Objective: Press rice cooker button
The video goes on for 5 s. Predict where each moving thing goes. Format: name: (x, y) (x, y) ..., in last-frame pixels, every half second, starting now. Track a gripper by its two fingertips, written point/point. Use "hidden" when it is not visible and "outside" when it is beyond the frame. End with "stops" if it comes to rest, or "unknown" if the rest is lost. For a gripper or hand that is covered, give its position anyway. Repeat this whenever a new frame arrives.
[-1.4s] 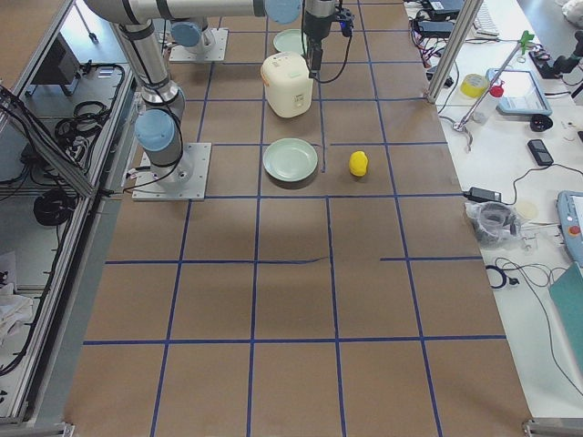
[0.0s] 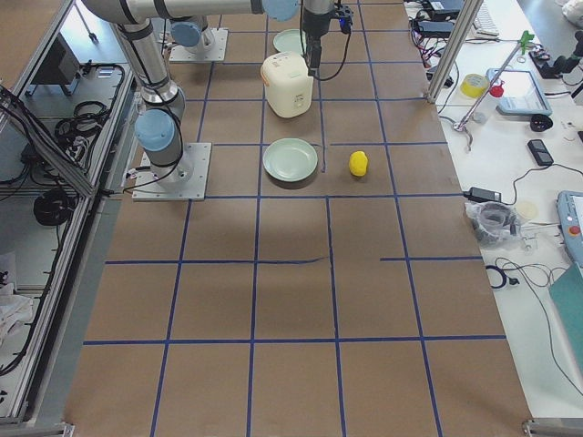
cream rice cooker lid: (285, 67) (285, 67) (285, 67) (285, 67) (285, 67) (285, 67) (285, 67) (285, 67) (285, 67) (285, 63) (284, 54)
black robot gripper: (312, 76)/(313, 76) (312, 76)/(313, 76) (310, 71)/(312, 71) (307, 66)/(309, 66) (304, 67)/(306, 67) (301, 68)/(303, 68) (298, 69)/(300, 69) (297, 71)/(299, 71) (296, 73)/(298, 73) (298, 71)/(300, 71) (306, 62)/(308, 62)

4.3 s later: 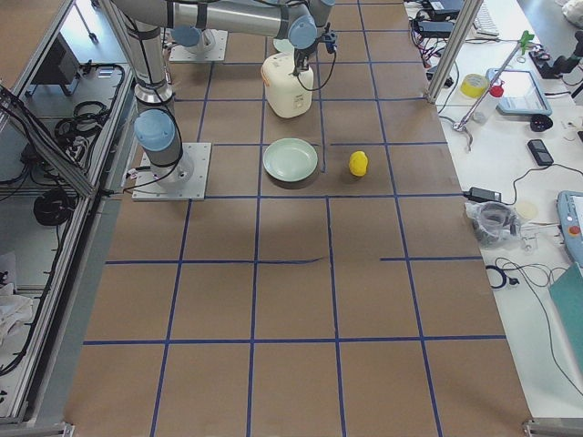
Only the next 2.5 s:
cream rice cooker lid: (285, 67) (284, 58) (282, 47) (278, 36) stops
black robot gripper: (295, 75)/(297, 75) (303, 66)/(304, 66) (312, 61)/(314, 61) (323, 65)/(325, 65) (322, 67)/(324, 67) (322, 70)/(324, 70)

